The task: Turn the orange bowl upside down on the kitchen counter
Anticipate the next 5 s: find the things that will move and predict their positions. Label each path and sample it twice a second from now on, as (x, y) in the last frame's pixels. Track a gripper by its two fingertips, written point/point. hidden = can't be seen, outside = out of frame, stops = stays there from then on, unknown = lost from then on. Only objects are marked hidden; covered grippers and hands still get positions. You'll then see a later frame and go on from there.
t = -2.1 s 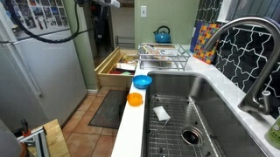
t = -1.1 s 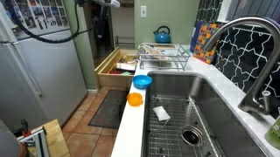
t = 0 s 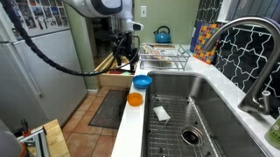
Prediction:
orange bowl: (135, 99) (135, 99) (135, 99) (135, 99) (135, 99) (135, 99) (135, 99) (135, 98) (133, 96) (131, 94) (130, 95)
gripper: (132, 70)/(120, 66) (133, 80)/(119, 75) (143, 80)/(126, 79) (147, 91)/(130, 93) (148, 94)/(130, 97) (146, 97)/(128, 97) (147, 98)/(129, 98) (148, 100)/(133, 100) (148, 101)/(134, 101) (150, 100)/(132, 100) (151, 98)/(133, 99)

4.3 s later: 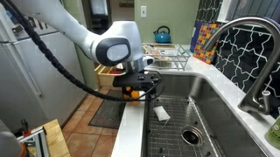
orange bowl: (131, 94) (131, 95) (130, 96) (132, 97) (135, 97) (138, 95) (141, 93) (142, 92) (141, 91) (138, 90) (137, 90)
gripper: (150, 100)/(132, 100) (150, 99)/(133, 100) (151, 98)/(135, 98) (148, 101)/(137, 100) (145, 99)/(143, 100) (149, 93)/(148, 94) (149, 87)/(148, 87) (150, 87)/(149, 87) (145, 83)/(144, 84) (141, 83)/(140, 84) (138, 85)/(138, 86)

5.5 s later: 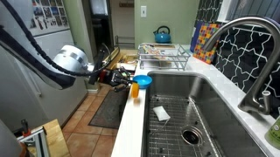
orange bowl: (135, 90) (136, 91) (135, 93) (135, 93) (136, 93) (135, 94) (136, 94) (136, 94) (134, 95) (132, 96) (130, 97)
gripper: (137, 82)/(137, 83) (136, 83)/(136, 84) (135, 84)/(135, 85) (134, 85)/(134, 85) (132, 85)/(133, 93) (132, 86)/(132, 93) (133, 85)/(133, 86) (133, 86)/(133, 86) (132, 86)/(132, 86) (126, 88)/(127, 89) (126, 88)/(126, 89)

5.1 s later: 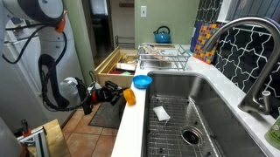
gripper: (126, 88)/(126, 89) (126, 89)/(126, 89) (128, 90)/(128, 91) (128, 93)/(130, 98) (125, 87)/(130, 97) (126, 80)/(129, 95) (131, 76)/(131, 93) (133, 74)/(131, 91) (134, 80)/(129, 97) (135, 85)/(128, 101) (139, 85)/(131, 101)

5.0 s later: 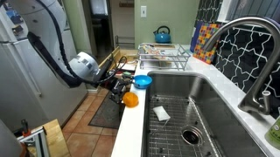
gripper: (139, 85)/(131, 101) (140, 85)/(131, 101) (139, 91)/(127, 104) (139, 93)/(125, 105) (144, 94)/(128, 105) (145, 97)/(129, 107) (144, 98)/(127, 106) (144, 100)/(126, 105) (142, 105)/(124, 106) (144, 104)/(126, 105) (141, 105)/(124, 103)

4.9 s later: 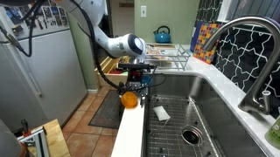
orange bowl: (129, 99) (131, 99) (131, 98) (130, 97) (130, 96) (129, 96) (130, 96) (132, 97) (134, 97) (136, 96) (137, 97)
gripper: (141, 105)/(123, 104) (145, 104)/(127, 102) (141, 102)/(125, 100) (143, 101)/(128, 98) (143, 101)/(128, 98) (143, 100)/(128, 97) (144, 99)/(128, 96) (148, 100)/(131, 96) (152, 99)/(137, 95) (157, 100)/(143, 96) (159, 101)/(147, 97)

